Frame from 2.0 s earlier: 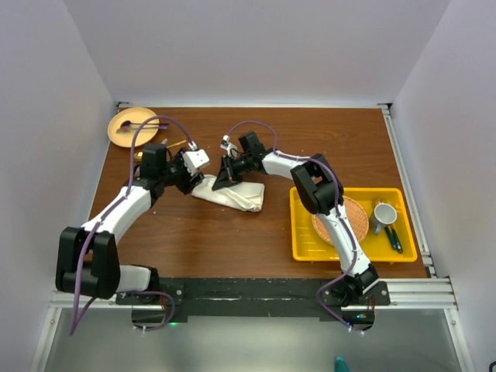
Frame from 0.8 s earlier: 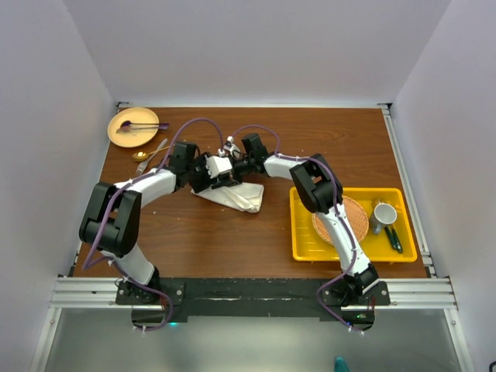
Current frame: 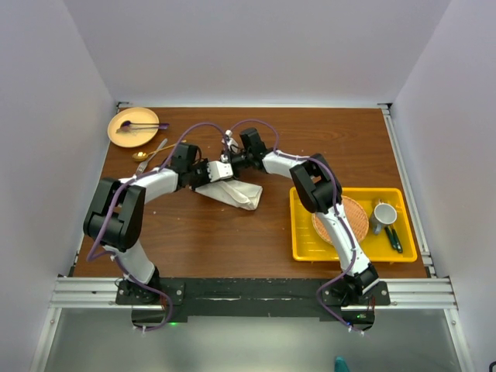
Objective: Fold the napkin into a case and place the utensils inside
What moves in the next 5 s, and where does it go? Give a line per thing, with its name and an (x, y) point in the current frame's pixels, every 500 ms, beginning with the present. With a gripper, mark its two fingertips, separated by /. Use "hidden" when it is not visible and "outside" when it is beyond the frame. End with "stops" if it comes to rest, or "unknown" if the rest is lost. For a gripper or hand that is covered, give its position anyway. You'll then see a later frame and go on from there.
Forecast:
robot's left gripper: (206, 178)/(206, 179) (205, 178)/(205, 179) (207, 184)/(207, 185) (206, 187)/(206, 188) (206, 187)/(206, 188) (206, 187)/(206, 188) (206, 187)/(206, 188) (199, 168)/(203, 179) (198, 163)/(203, 174) (200, 169)/(205, 184) (199, 171)/(204, 185)
robot's right gripper: (210, 181)/(210, 181) (214, 182)/(214, 182) (215, 190)/(215, 190) (213, 189)/(217, 191) (221, 196)/(226, 196) (225, 196)/(225, 196) (227, 190)/(227, 190) stops

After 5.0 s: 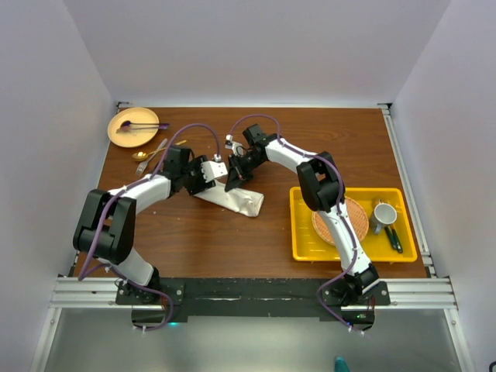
robot's left gripper: (199, 171)/(204, 185) (200, 166)/(205, 180) (202, 164)/(207, 178) (200, 168)/(204, 180) (206, 172)/(206, 174) (205, 174)/(206, 177) (191, 157)/(197, 168) (199, 164)/(202, 173) (203, 171)/(203, 171) (204, 171)/(205, 173) (203, 169)/(204, 176)

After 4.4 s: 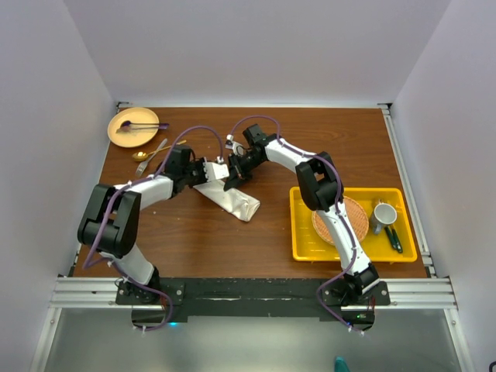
robot's left gripper: (204, 171)/(205, 173) (204, 171)/(205, 175) (200, 163)/(203, 172) (201, 166)/(203, 172) (202, 170)/(202, 170) (202, 181)/(202, 181) (203, 183)/(203, 183) stops
robot's right gripper: (226, 191)/(226, 191) (226, 191)/(226, 191) (226, 191)/(226, 191) (226, 191)/(226, 191) (225, 191)/(225, 191) (225, 191)/(225, 191) (225, 191)/(225, 191) (228, 193)/(236, 193) (242, 204)/(249, 205) (250, 208)/(250, 208) (250, 207)/(254, 208)

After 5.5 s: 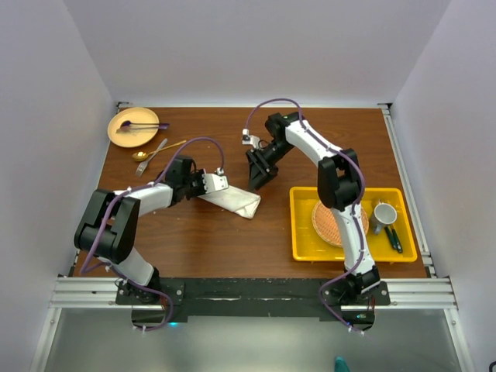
robot's left gripper: (201, 186)/(201, 186) (201, 186)/(201, 186) (200, 190)/(200, 190) (200, 196)/(200, 196) (200, 195)/(200, 195) (197, 189)/(200, 199) (188, 167)/(191, 170) (195, 184)/(195, 185) (199, 195)/(200, 195) (200, 175)/(203, 176) (213, 192)/(213, 191)
robot's right gripper: (249, 189)/(255, 189) (237, 202)/(239, 204) (244, 207)/(246, 208) (238, 192)/(243, 194) (225, 202)/(228, 203) (231, 204)/(233, 206) stops

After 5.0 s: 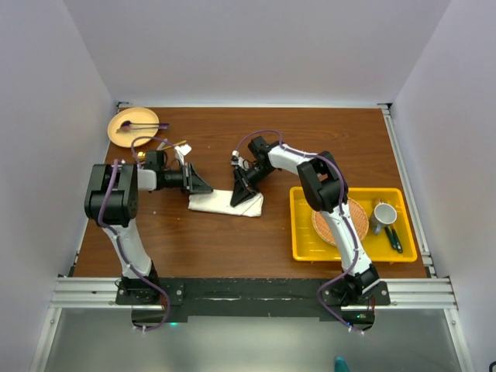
white folded napkin: (226, 202) (225, 203) (225, 203) (225, 203) (225, 203) (225, 203) (224, 203) (225, 199) (233, 184) (233, 193) (229, 209)
robot's left gripper: (212, 189)/(213, 189) (212, 198)/(212, 198) (211, 200)/(212, 200) (212, 201)/(212, 201) (212, 201)/(212, 201) (212, 201)/(212, 201) (212, 200)/(213, 199) (199, 187)/(201, 188) (181, 182)/(184, 183) (173, 183)/(176, 184) (167, 188)/(171, 189)
robot's right gripper: (232, 204)/(233, 205) (230, 199)/(233, 201) (222, 185)/(229, 183) (217, 199)/(221, 196) (218, 200)/(221, 198) (219, 200)/(219, 200) (219, 199)/(219, 199) (221, 194)/(221, 194) (229, 181)/(229, 181) (223, 203)/(223, 203) (218, 214)/(218, 214)

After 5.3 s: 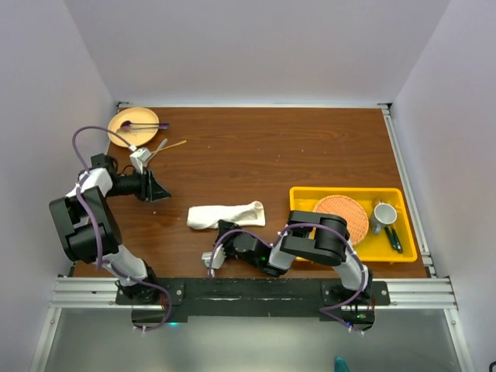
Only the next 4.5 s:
white folded napkin: (226, 215) (226, 216) (226, 218) (225, 219) (222, 216) (221, 211) (221, 204) (221, 197) (226, 194) (226, 194)
robot's left gripper: (167, 193)/(171, 194) (173, 198)/(176, 201) (194, 201)/(195, 204) (196, 219)/(196, 222) (194, 222)/(194, 227) (188, 196)/(190, 202) (189, 195)/(192, 200) (197, 211)/(198, 216) (215, 200)/(219, 209) (163, 126)/(179, 139)
robot's right gripper: (219, 224)/(218, 221) (220, 231)/(215, 212) (231, 204)/(233, 189) (248, 219)/(251, 211) (248, 218)/(251, 209) (241, 189)/(248, 172) (247, 193)/(251, 188) (242, 181)/(246, 176) (233, 165)/(242, 155) (228, 128)/(246, 111)

